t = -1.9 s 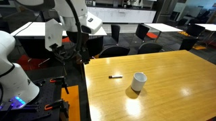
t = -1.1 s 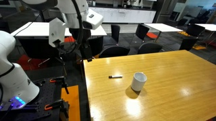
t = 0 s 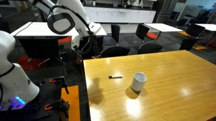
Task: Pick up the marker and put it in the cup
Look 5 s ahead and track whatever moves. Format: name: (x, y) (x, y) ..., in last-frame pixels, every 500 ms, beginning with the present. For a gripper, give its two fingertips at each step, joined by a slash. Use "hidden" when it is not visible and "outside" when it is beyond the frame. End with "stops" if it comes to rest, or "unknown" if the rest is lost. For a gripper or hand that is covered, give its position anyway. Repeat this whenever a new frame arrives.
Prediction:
gripper: (101, 57)/(98, 50) (106, 65)/(103, 58) (113, 70)/(110, 63) (115, 73)/(113, 66) (114, 75)/(112, 68) (114, 76)/(112, 69) (116, 77)/(113, 70) (117, 78)/(114, 71) (117, 79)/(115, 72) (117, 78)/(117, 75) (118, 77)/(117, 76)

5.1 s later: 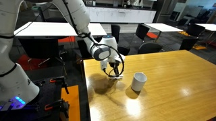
white marker with black cap: (116, 78) (115, 72) (118, 70) (123, 67) (126, 65) (127, 66) (129, 66) (136, 63) (140, 62) (142, 64) (144, 65)
gripper: (118, 77)/(117, 75) (117, 73)/(116, 72) (121, 70)/(120, 69) (125, 67)/(125, 66) (127, 65)/(127, 64) (129, 66)/(130, 65) (130, 66)/(131, 65) (138, 62)/(138, 61) (141, 62)/(141, 61) (142, 63)/(142, 62) (144, 65)/(144, 64)

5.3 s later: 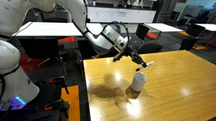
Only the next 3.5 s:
white marker with black cap: (145, 66) (147, 68) (149, 70) (146, 77) (139, 83) (138, 83) stops
gripper: (146, 66)/(146, 65) (148, 67)/(148, 67) (150, 70)/(150, 69) (149, 72)/(149, 71) (147, 72)/(149, 67) (143, 64)/(145, 60) (135, 59)/(137, 54) (129, 58)/(131, 53)

